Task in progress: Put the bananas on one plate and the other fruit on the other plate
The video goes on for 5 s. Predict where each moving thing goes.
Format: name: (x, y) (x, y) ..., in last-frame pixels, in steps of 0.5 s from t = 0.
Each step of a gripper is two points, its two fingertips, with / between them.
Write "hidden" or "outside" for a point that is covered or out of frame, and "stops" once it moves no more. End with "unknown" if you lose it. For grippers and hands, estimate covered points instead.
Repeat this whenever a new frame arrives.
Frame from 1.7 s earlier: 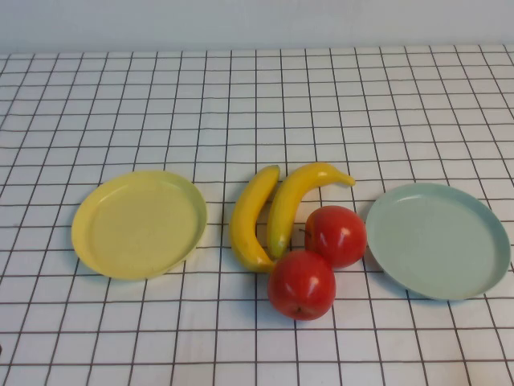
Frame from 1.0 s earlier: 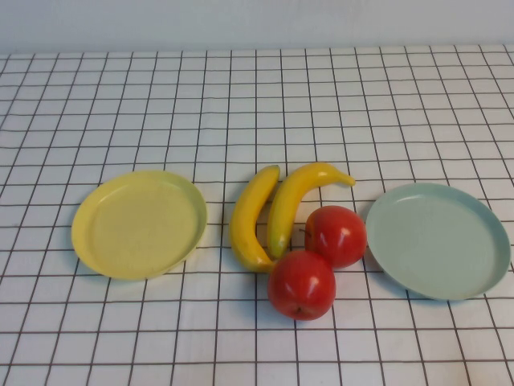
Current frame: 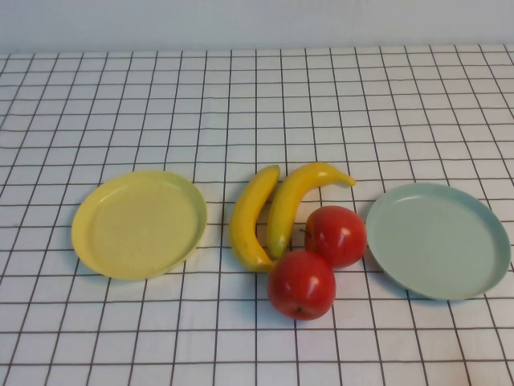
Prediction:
red apple: (301, 285) (301, 285) (301, 285) (301, 285) (302, 284) (306, 282) (299, 252) (188, 180) (125, 192) (122, 197) (121, 181)
red apple: (336, 236) (336, 236) (336, 236) (336, 236) (336, 235) (336, 233) (336, 228) (336, 226) (334, 242) (334, 246) (334, 241)
robot's left gripper: outside (68, 180)/(126, 207) (231, 207)/(262, 268) (305, 244)/(324, 304) (288, 246)/(307, 299) (299, 252)/(317, 303) (296, 232)/(314, 276) (133, 135)/(177, 156) (93, 187)/(138, 197) (85, 172)/(134, 186) (79, 152)/(131, 167)

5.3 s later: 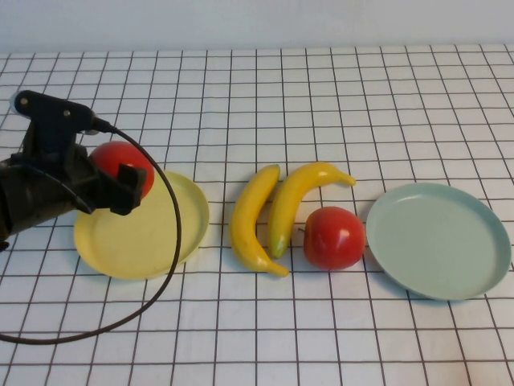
red apple: (121, 172) (127, 190) (110, 186) (117, 200) (115, 210) (113, 221) (132, 227) (155, 228) (145, 244) hidden hidden
robot's left gripper: (89, 160)/(139, 174) (97, 178)/(145, 191) (76, 184)/(126, 178) (82, 197)/(134, 192) (83, 222)/(133, 217) (84, 233)/(134, 228) (95, 269)/(145, 266) (83, 232)/(137, 231) (146, 165)/(196, 183) (284, 146)/(330, 170) (309, 186)/(355, 210)

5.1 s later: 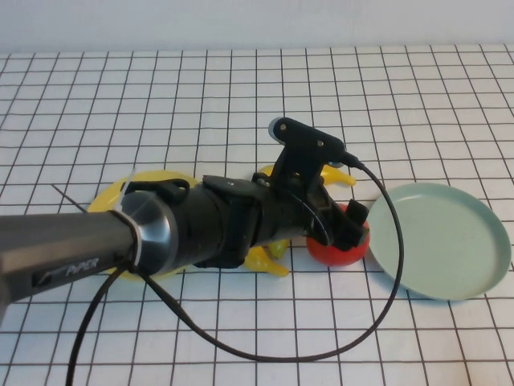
red apple: hidden hidden (173, 228) (180, 218) (175, 222) (172, 227) (168, 232) stops
red apple: (338, 235) (345, 256) (354, 270) (351, 267) (353, 266) (354, 267) (354, 267) (352, 259) (349, 253) stops
robot's left gripper: (315, 189)/(361, 212) (318, 221)/(366, 240) (334, 228)/(385, 244) (313, 204)/(370, 222) (332, 236)/(398, 246) (334, 263)/(397, 265) (330, 286)/(389, 291) (346, 289)/(365, 292) (314, 239)/(374, 244) (319, 241)/(380, 248) (334, 240)/(391, 265)

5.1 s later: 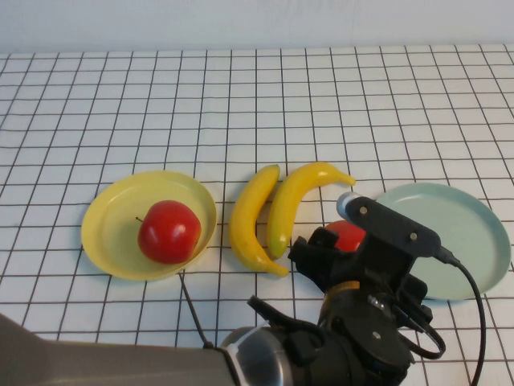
red apple: (351, 252) (347, 253) (356, 248) (365, 242) (372, 245) (376, 260) (380, 275) (377, 283) (355, 269) (344, 251) (346, 254)
pale green plate: (438, 241) (438, 241) (442, 241) (446, 240) stops
robot's left gripper: (336, 238)/(390, 267) (315, 248)/(368, 272) (314, 247)/(365, 267) (327, 256)/(363, 271) (326, 217)/(377, 241) (326, 205)/(379, 233) (327, 211)/(381, 248) (344, 267)/(378, 297) (329, 279)/(378, 314) (342, 251)/(386, 292) (337, 221)/(376, 266)

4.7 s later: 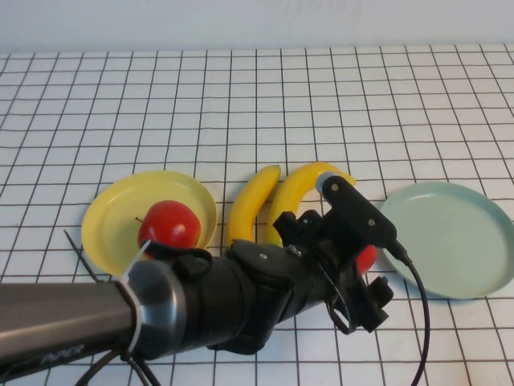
red apple: (345, 250) (348, 257) (348, 253) (348, 248) (314, 187) (181, 169) (131, 174) (126, 191) (124, 205) (120, 210) (121, 208)
robot's left gripper: (337, 237)/(380, 280) (335, 225)/(372, 270) (335, 230)/(373, 271) (335, 226)/(373, 267) (315, 176)/(355, 210) (141, 138)/(196, 153) (101, 170)/(153, 165) (100, 183)/(146, 174) (103, 188)/(156, 180) (66, 135)/(126, 128) (7, 127)/(9, 127)

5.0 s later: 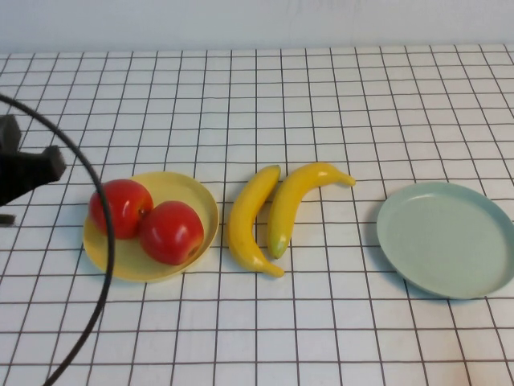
robot's left gripper: (7, 127)/(9, 127) outside outside outside outside outside stops
robot's right gripper: outside outside outside outside outside outside outside outside outside (507, 146)/(507, 146) (373, 148)/(373, 148)

